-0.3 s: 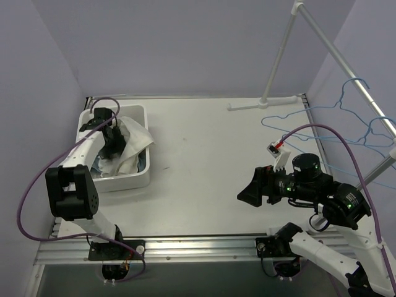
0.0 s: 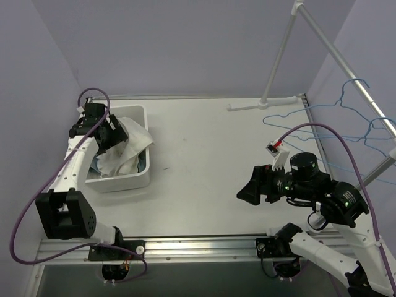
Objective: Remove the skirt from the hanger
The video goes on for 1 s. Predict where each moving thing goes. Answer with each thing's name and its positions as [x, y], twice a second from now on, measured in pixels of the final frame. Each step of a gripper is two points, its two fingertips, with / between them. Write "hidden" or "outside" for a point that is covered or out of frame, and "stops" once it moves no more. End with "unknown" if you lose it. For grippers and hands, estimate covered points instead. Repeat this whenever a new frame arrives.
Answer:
robot's left gripper: [105, 151]/[124, 140] [116, 132]/[137, 121] [166, 137]/[189, 136]
robot's right gripper: [238, 194]/[252, 190] [236, 184]/[253, 183] [240, 176]/[260, 177]

